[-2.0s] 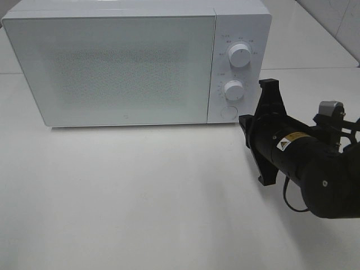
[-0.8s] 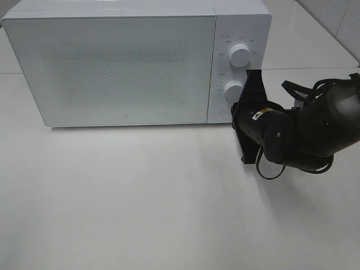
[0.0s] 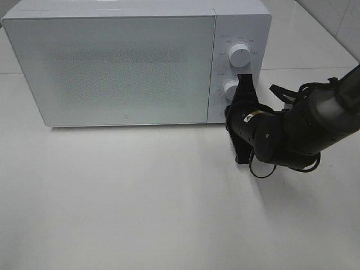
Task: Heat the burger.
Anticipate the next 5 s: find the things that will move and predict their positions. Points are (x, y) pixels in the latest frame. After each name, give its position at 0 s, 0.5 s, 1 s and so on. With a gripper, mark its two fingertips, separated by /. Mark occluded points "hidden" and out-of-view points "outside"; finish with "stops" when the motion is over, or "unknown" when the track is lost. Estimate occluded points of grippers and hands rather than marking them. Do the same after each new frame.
white microwave door: (114, 71) (114, 71) (114, 71) (114, 71) (114, 71) (114, 71) (109, 90) (80, 114) (66, 126) stops
right gripper: (228, 110)/(228, 114) (224, 114)/(224, 118) (227, 110)/(227, 114) (228, 108)/(228, 112) (228, 108)/(229, 112) (228, 109)/(228, 113) (227, 110)/(227, 114) (227, 110)/(227, 114) (227, 110)/(227, 114) (230, 106)/(230, 110) (228, 119)/(230, 123)

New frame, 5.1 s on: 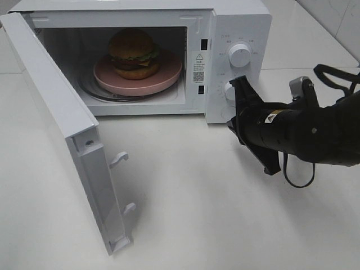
right gripper: (228, 123)/(229, 127) (217, 129)/(217, 136) (216, 132)/(217, 141) (231, 128)/(236, 139) (245, 123)/(256, 136) (248, 117)/(259, 134) (232, 109)/(238, 132) (206, 95)/(213, 118) (180, 90)/(185, 111) (165, 89)/(170, 108) (157, 88)/(161, 107)

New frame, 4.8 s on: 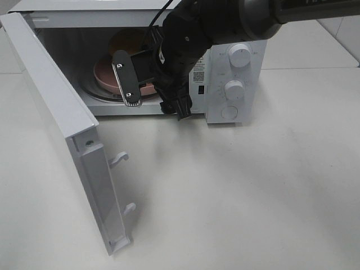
pink plate: (138, 73) (138, 73) (138, 73) (138, 75) (139, 77) (137, 85) (134, 96) (139, 102) (149, 104) (159, 107) (180, 107)
burger: (134, 55) (134, 55) (134, 55) (134, 56) (135, 58) (133, 65) (128, 76) (132, 81) (143, 84) (154, 86) (174, 83)
right gripper: (158, 88)/(163, 107) (155, 88)/(158, 107) (151, 87)/(154, 107) (150, 89)/(153, 105) (150, 92)/(152, 103) (152, 98)/(154, 106) (156, 106)/(159, 113) (167, 110)/(169, 117) (182, 112)/(184, 119) (197, 114)/(198, 121) (223, 125)/(223, 133)

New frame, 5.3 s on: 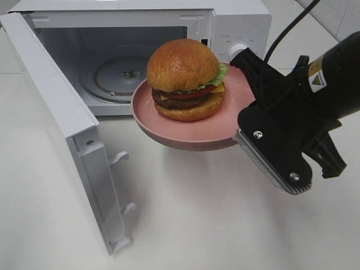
pink plate: (193, 106) (235, 119) (287, 122) (338, 115) (358, 117) (359, 122) (359, 105) hidden hidden hidden hidden
burger: (186, 80) (223, 88) (271, 85) (325, 80) (350, 88) (359, 102) hidden hidden hidden hidden hidden
right gripper: (238, 132)/(238, 140) (277, 149)/(283, 161) (316, 158)/(326, 172) outside (359, 149)/(359, 160) (359, 145)/(359, 155) (359, 128)/(359, 137) (359, 125)/(359, 135) (358, 136)/(359, 146) (359, 150)/(359, 159) (359, 169)/(358, 178)

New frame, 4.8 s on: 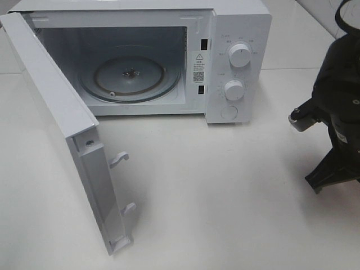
right gripper: (359, 159)/(359, 168) (358, 184)/(356, 195) (357, 199)/(352, 211) (359, 194)/(350, 207) (359, 169)/(352, 188) outside outside outside outside outside outside

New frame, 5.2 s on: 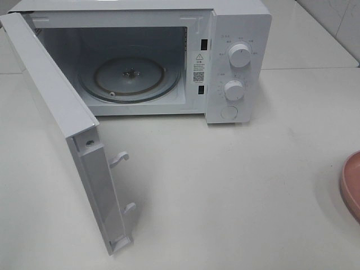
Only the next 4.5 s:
white microwave door: (65, 127) (65, 127) (65, 127) (65, 127) (65, 127) (65, 127) (75, 120) (92, 107) (107, 92) (114, 75)
left gripper: outside outside outside outside outside outside outside outside (82, 104)/(85, 108) (114, 91)/(118, 94)

